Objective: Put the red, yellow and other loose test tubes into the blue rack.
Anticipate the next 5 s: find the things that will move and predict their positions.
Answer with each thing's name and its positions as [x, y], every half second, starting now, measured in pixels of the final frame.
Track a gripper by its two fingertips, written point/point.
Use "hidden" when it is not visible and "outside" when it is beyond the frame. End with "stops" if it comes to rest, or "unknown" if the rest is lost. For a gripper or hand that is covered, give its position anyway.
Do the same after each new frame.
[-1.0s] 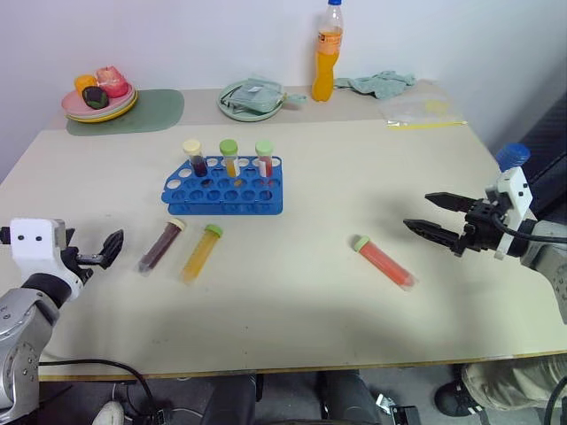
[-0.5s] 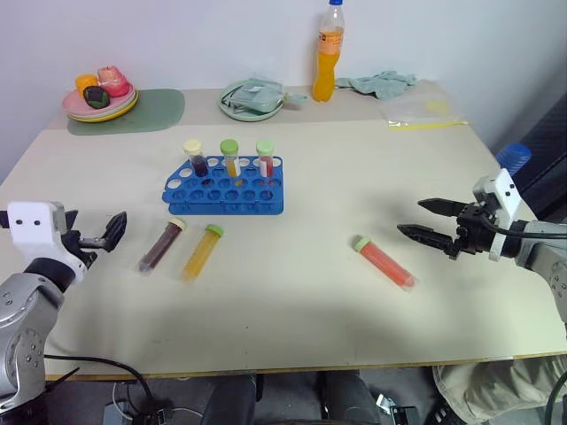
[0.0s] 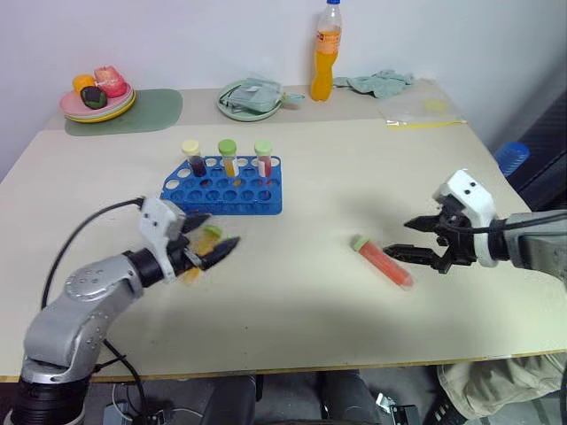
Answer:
red test tube with light green cap: [384, 262] [384, 262] [381, 264] [318, 219] [247, 169] [248, 171] [249, 172] [257, 186] [257, 187] [260, 187] [262, 187]
left gripper: [212, 214]/[240, 237] [268, 254]/[289, 293] [277, 270]/[295, 316] [222, 246]/[249, 277] [159, 219]/[195, 234] [163, 217]/[197, 234] [162, 222]/[196, 238] [163, 216]/[196, 233] [170, 215]/[203, 233] [182, 236]/[214, 251] [192, 248]/[208, 255]
right gripper: [382, 250]/[403, 225] [361, 267]/[385, 246] [369, 259]/[381, 251] [307, 213]/[321, 206] [237, 160]/[253, 154] [238, 163]/[254, 156] [240, 166]/[254, 158] [240, 167]/[271, 144] [264, 188]/[292, 152] [291, 258]/[302, 210] [288, 261]/[299, 212]

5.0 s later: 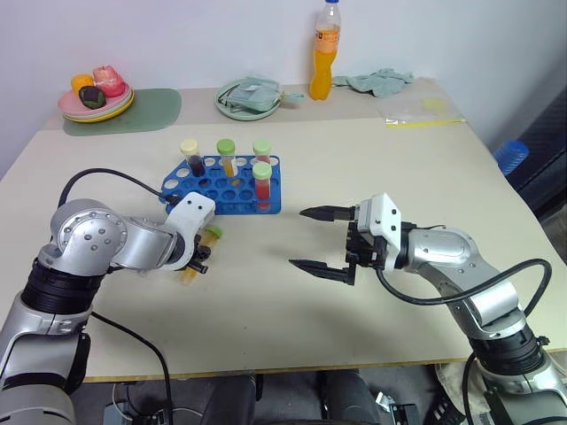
yellow test tube with green cap: [200, 254] [189, 193] [220, 159] [232, 169] [235, 169] [230, 186] stops
dark brown test tube with cream cap: [159, 246] [165, 243] [166, 243] [166, 243] [166, 243] [163, 244] [160, 245] [155, 245] [144, 237] [170, 193] [189, 159]
left gripper: [192, 248]/[208, 255] [180, 181]/[199, 190] [209, 155]/[229, 157] [222, 163]/[241, 165] [225, 166]/[244, 167] [190, 165]/[238, 171] [129, 164]/[173, 175] [133, 234]/[163, 248] [136, 232]/[152, 242] [160, 190]/[179, 194] [178, 159]/[199, 158]
right gripper: [288, 261]/[299, 212] [286, 261]/[298, 213] [276, 253]/[291, 209] [277, 252]/[293, 210] [277, 254]/[293, 211] [275, 256]/[292, 212] [274, 258]/[291, 213] [272, 257]/[287, 212] [271, 254]/[289, 212] [270, 256]/[286, 213] [268, 258]/[284, 213]

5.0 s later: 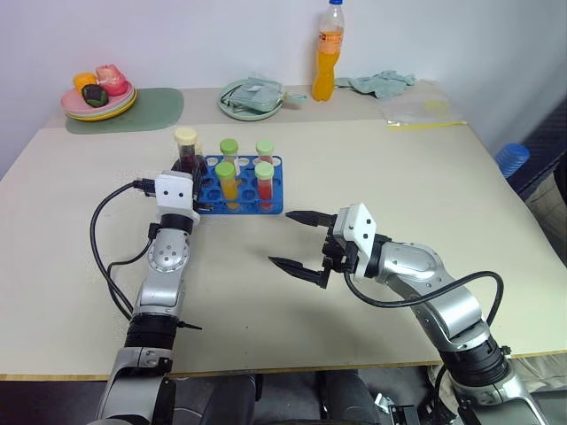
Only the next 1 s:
dark brown test tube with cream cap: [189, 159] [191, 166] [188, 186]
left gripper: [178, 159]/[199, 158] [180, 166]/[202, 163] [170, 176]/[215, 172]

